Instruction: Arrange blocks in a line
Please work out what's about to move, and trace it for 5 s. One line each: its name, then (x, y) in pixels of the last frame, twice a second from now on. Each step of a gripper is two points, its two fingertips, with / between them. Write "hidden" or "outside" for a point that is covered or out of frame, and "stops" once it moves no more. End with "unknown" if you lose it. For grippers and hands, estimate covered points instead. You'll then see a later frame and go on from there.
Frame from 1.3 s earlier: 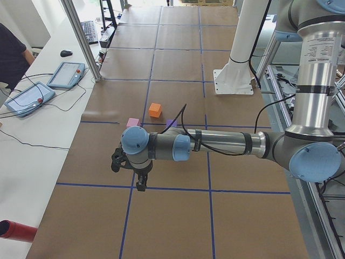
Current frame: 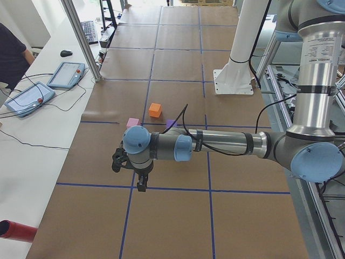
robot's left gripper: (145, 187)/(148, 167) (142, 180)/(145, 161) (135, 158)/(140, 141) (136, 133)/(140, 119) (144, 116)/(147, 103) (150, 110)/(154, 99) (151, 111)/(156, 101) (153, 113)/(158, 103) (153, 114)/(158, 104) stops

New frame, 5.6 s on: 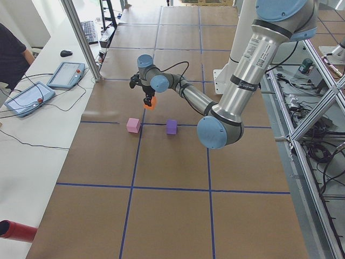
orange cube: (150, 103) (150, 111) (150, 120) (150, 124) stops
robot's left gripper: (150, 106)/(153, 100) (149, 116)/(151, 109) (151, 127)/(153, 120) (152, 130)/(153, 123) (152, 129)/(153, 122) (152, 129)/(154, 122) (153, 129)/(155, 122) (153, 130)/(155, 120) (151, 130)/(154, 118) (144, 124)/(148, 111) (145, 134)/(147, 120)

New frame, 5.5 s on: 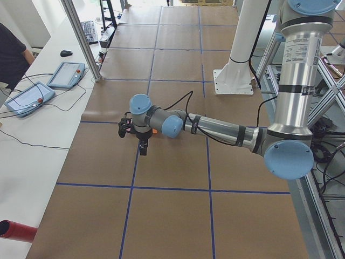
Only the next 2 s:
robot's left gripper: (145, 153)/(147, 137) (141, 176)/(146, 159) (143, 185)/(149, 167) (147, 186)/(153, 168) (147, 186)/(153, 168)

